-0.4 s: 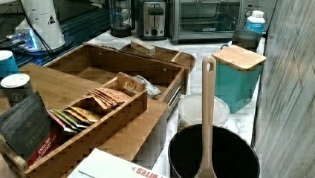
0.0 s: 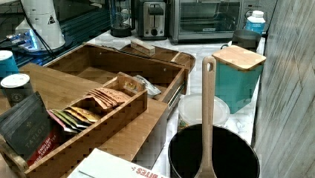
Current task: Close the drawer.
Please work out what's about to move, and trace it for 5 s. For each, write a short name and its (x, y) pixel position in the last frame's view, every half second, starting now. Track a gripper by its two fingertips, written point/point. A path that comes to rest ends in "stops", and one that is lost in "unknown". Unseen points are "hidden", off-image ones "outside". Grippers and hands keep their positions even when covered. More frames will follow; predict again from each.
robot gripper: outside outside (161, 27)/(163, 25) (157, 38)/(159, 36) (152, 50)/(155, 49) (150, 54)/(152, 53) (147, 59)/(150, 57) (135, 65)/(138, 63) (123, 72)/(127, 70) (112, 78)/(115, 76) (109, 80)/(112, 78)

